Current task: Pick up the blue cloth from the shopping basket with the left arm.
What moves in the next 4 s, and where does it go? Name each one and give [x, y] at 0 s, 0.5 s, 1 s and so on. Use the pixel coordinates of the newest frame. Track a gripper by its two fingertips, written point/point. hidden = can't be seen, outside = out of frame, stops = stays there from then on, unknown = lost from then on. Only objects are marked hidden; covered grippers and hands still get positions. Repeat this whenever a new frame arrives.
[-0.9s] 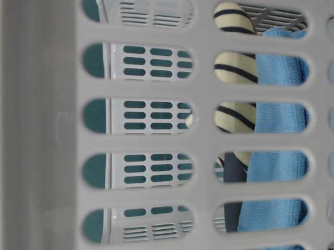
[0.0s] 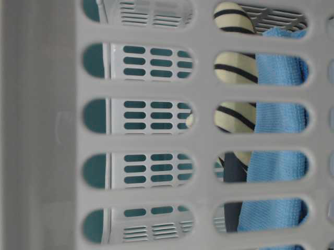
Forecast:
robot gripper: outside outside [189, 127]/[174, 112] [304, 139]/[276, 127] [305, 135]/[297, 131] outside outside outside outside

